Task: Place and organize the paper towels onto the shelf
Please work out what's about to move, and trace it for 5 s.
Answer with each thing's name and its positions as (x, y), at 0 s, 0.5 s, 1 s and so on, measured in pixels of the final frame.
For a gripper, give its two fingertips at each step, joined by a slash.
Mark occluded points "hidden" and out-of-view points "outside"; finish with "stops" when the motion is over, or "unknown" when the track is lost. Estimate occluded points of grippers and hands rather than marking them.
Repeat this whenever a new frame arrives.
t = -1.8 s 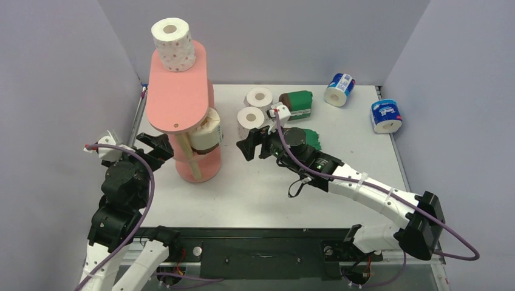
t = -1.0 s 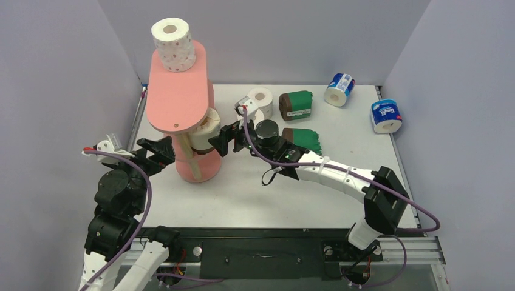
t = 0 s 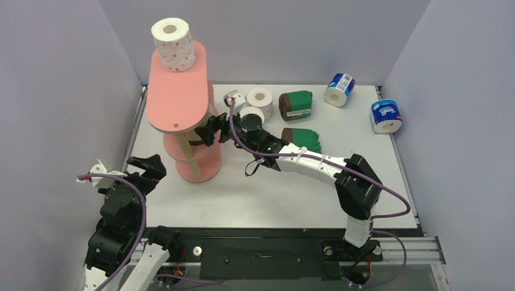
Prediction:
cream-wrapped roll with brown base: (196, 123) (194, 117) hidden hidden hidden hidden hidden (193, 96) stops
robot's left gripper: (136, 171)/(156, 154) (143, 177)/(161, 160) (146, 179)/(164, 162) (148, 180)/(166, 163) (149, 180)/(167, 163) (150, 180)/(168, 163) (151, 179)/(169, 163) (152, 175)/(169, 159) (155, 166)/(175, 152) (171, 168)/(189, 156) (176, 170)/(193, 158)
robot's right gripper: (197, 129)/(215, 119) (196, 121)/(214, 113) (195, 117)/(213, 109) (195, 108)/(213, 101) (194, 104)/(212, 98) (194, 102)/(213, 96) (196, 117)/(215, 109) (216, 133)/(236, 125) (306, 116)/(328, 127) (316, 126)/(332, 140) (305, 133)/(320, 145)

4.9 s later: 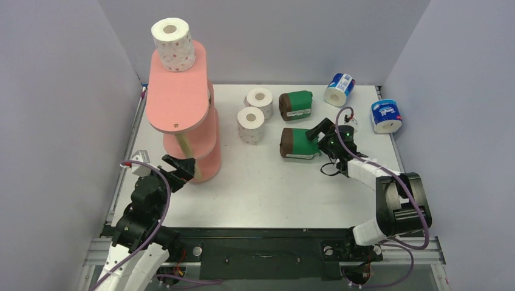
green-wrapped roll with brown base: (300, 143) (295, 144) (295, 144) (292, 143) (293, 145) (291, 155) (287, 164) (279, 171) (277, 176) stops
robot's right gripper: (306, 133)/(322, 145) (290, 137)/(307, 146) (293, 136)/(306, 146) (295, 136)/(300, 141) (295, 139)/(299, 142) (284, 149)/(291, 148) (274, 171)/(280, 167) (270, 178)/(275, 173) (264, 184)/(276, 173) (266, 169)/(285, 158) (283, 159)/(303, 160)

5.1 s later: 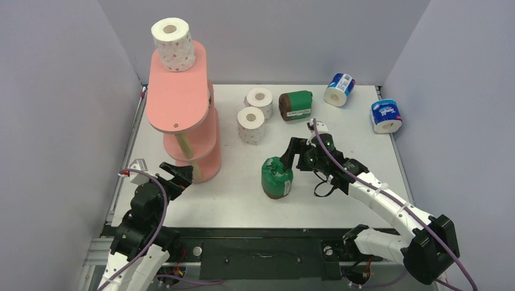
green-wrapped roll with brown base: (277, 178) (277, 178) (276, 178) (276, 178) (270, 159) (256, 146) (240, 137) (223, 129) (216, 126) (211, 125) (207, 130)
robot's right gripper: (281, 159)/(299, 160) (281, 164)/(294, 165) (277, 172)/(290, 171) (279, 172)/(287, 171) (277, 159)/(285, 158) (255, 126)/(263, 125) (238, 120)/(246, 120) (226, 120)/(234, 119) (219, 119)/(227, 119) (215, 118)/(223, 117) (205, 117)/(217, 117)

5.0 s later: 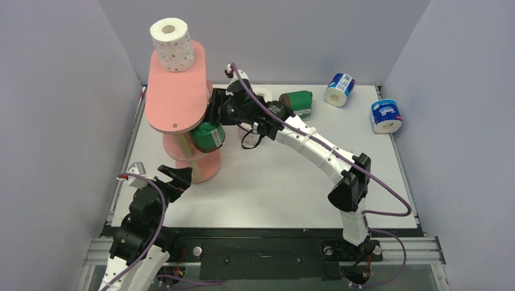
green-wrapped roll with brown base: (207, 130) (206, 131) (205, 133) (205, 134) (205, 135) (205, 135) (205, 135) (205, 135) (204, 134) (201, 130) (198, 125)
robot's right gripper: (204, 117)/(216, 117) (201, 118)/(215, 120) (200, 121)/(214, 123) (202, 121)/(216, 123) (210, 116)/(223, 120) (221, 115)/(236, 118) (227, 131)/(242, 128) (228, 141)/(246, 129) (213, 146)/(230, 131) (206, 142)/(223, 128) (201, 136)/(219, 123)

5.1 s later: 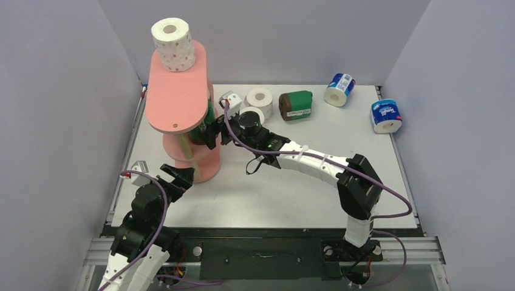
green-wrapped roll with brown base: (197, 123) (199, 122) (199, 122) (196, 120) (193, 117) (190, 113) (189, 111) hidden hidden hidden (190, 108)
robot's right gripper: (200, 134)/(217, 122) (208, 133)/(226, 122) (213, 123)/(227, 111) (202, 126)/(216, 113) (198, 125)/(213, 113) (194, 121)/(209, 109) (193, 118)/(208, 107) (193, 114)/(209, 105) (194, 113)/(209, 104) (197, 123)/(213, 113) (232, 121)/(250, 113)

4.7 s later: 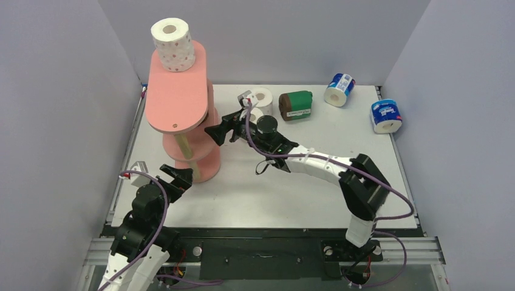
robot's left gripper: (174, 182)/(190, 169) (179, 179)/(195, 166) (182, 179)/(198, 167) (184, 183)/(199, 170) stops
robot's right gripper: (206, 128)/(222, 117) (286, 106)/(301, 111) (312, 88)/(326, 98) (310, 82)/(323, 93) (299, 89)/(311, 99) (288, 107)/(302, 116) (292, 114)/(306, 123) (295, 111)/(308, 123) (292, 106)/(304, 119) (290, 105)/(301, 117) (292, 102)/(298, 110)

